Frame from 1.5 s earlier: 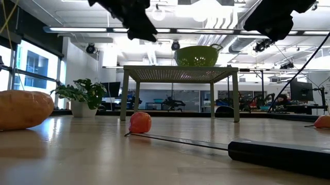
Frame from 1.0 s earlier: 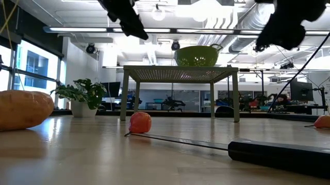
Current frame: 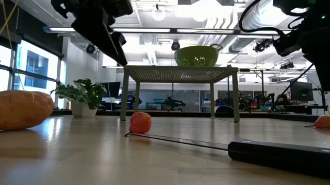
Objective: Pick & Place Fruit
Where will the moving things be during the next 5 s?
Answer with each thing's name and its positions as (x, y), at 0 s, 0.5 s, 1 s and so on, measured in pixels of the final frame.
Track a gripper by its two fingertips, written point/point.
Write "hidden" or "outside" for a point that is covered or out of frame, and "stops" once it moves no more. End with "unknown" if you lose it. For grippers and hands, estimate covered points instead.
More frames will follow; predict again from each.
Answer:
red-yellow pear: (324, 122) (324, 122) (324, 122) (324, 122) (325, 122) (323, 121) (305, 112) (271, 81) (236, 50) (214, 29) (205, 21)
robot's right gripper: (329, 91)/(329, 91) (325, 91)/(326, 91) (320, 104)/(323, 102) (326, 121)/outside (329, 127)/outside outside (303, 118)/(305, 121) (265, 85)/(266, 92) (231, 46)/(230, 55) (208, 20)/(207, 29) (196, 3)/(195, 11)

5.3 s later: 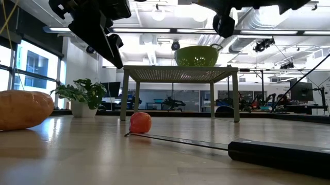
robot's left gripper: (120, 67)/(110, 59) (120, 67)/(110, 59) (120, 67)/(110, 59) (120, 67)/(110, 59) (120, 67)/(110, 59) (120, 67)/(111, 59) (120, 67)/(111, 59) (120, 67)/(111, 59) (125, 62)/(120, 50) (124, 54)/(123, 38) (133, 62)/(139, 48)
robot's right gripper: outside outside (198, 3)/(199, 8) (201, 27)/(203, 30) (205, 38)/(208, 40) (205, 46)/(208, 48) (206, 48)/(209, 50) (206, 46)/(211, 49) (207, 23)/(210, 30) (213, 10)/(214, 20) (215, 10)/(215, 21)

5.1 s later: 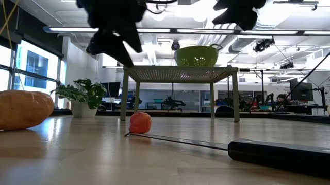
red-yellow pear: (140, 123) (140, 123) (140, 123) (144, 123) (146, 123) (146, 123) (146, 123) (143, 112) (159, 52) (170, 29) (181, 21)
robot's left gripper: (131, 67)/(139, 53) (127, 81)/(138, 70) (132, 103)/(144, 93) (129, 126)/(140, 120) (134, 132)/(141, 130) (142, 129)/(144, 131) (146, 129)/(146, 130) (145, 117)/(144, 117) (162, 58)/(162, 55) (172, 32)/(174, 30) (183, 23)/(185, 21)
robot's right gripper: (213, 13)/(213, 24) (209, 25)/(210, 34) (213, 30)/(214, 39) (213, 30)/(214, 39) (212, 29)/(213, 38) (212, 29)/(213, 38) (212, 29)/(213, 38) (217, 28)/(218, 39) (238, 26)/(235, 37) (245, 22)/(240, 35) (243, 22)/(239, 35)

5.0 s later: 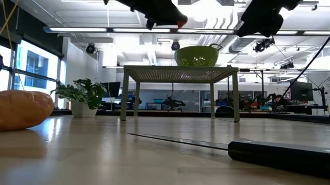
red-yellow pear: (181, 21) (182, 22) (183, 45) (183, 46) hidden hidden hidden hidden hidden hidden hidden
robot's left gripper: (183, 23)/(185, 21) (184, 23)/(186, 21) (184, 46)/(186, 45) (183, 47)/(186, 45) (182, 47)/(187, 44) (176, 38)/(182, 33) (162, 28)/(165, 20) (139, 36)/(139, 26) (109, 57)/(106, 49) (99, 64)/(95, 56) (89, 56)/(78, 45)
robot's right gripper: (243, 22)/(239, 35) (241, 23)/(237, 35) (240, 23)/(236, 35) (240, 23)/(236, 35) (240, 23)/(236, 35) (253, 24)/(249, 38) (276, 28)/(269, 44) (290, 14)/(273, 49) outside/(269, 16) outside outside

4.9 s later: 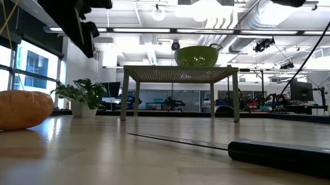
robot's left gripper: (91, 57)/(81, 46) (89, 56)/(78, 45) (90, 56)/(80, 46) (91, 56)/(81, 46) (91, 56)/(82, 46) (91, 56)/(82, 46) (92, 56)/(82, 46) (91, 56)/(82, 46) (82, 68)/(70, 59) (86, 59)/(72, 47) (86, 59)/(72, 48)
robot's right gripper: outside outside outside/(315, 33) outside outside outside outside outside outside/(287, 25) outside outside/(187, 5)

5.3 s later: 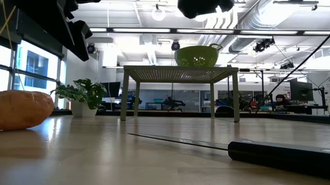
dark round fruit: (189, 7) (198, 28) hidden hidden hidden hidden hidden hidden hidden hidden hidden
robot's left gripper: (86, 59)/(72, 48) (86, 59)/(72, 48) (86, 59)/(72, 48) (86, 59)/(71, 48) (86, 59)/(72, 48) (85, 60)/(72, 48) (86, 61)/(77, 48) (73, 59)/(69, 47) (56, 48)/(59, 33) (37, 48)/(44, 33) (35, 60)/(45, 49)
robot's right gripper: (181, 9)/(189, 15) (188, 29)/(198, 32) (197, 48)/(207, 51) (197, 49)/(206, 53) (194, 48)/(207, 54) (200, 29)/(211, 38) (206, 2)/(213, 17) (229, 16)/(233, 28) (250, 23)/(250, 33) (262, 44)/(260, 53) (266, 48)/(264, 58)

